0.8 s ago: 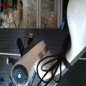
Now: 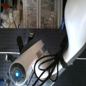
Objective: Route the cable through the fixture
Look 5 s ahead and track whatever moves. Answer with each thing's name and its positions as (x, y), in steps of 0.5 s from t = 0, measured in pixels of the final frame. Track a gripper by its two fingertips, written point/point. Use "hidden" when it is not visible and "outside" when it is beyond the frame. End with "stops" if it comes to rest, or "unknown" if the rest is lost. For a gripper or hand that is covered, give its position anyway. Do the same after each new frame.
robot's right gripper: (31, 58)/(32, 57) (32, 57)/(32, 57) (32, 57)/(33, 57) (32, 60)/(33, 59) (29, 60)/(30, 60) (27, 59)/(27, 59) (26, 58)/(27, 58) (26, 56)/(26, 56) (25, 54)/(26, 54) (26, 53)/(26, 53) (26, 53)/(27, 53)

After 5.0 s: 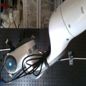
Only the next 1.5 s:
robot's right gripper: (26, 53)/(27, 53) (26, 52)/(27, 52) (24, 52)/(25, 52) (22, 50)/(23, 50)

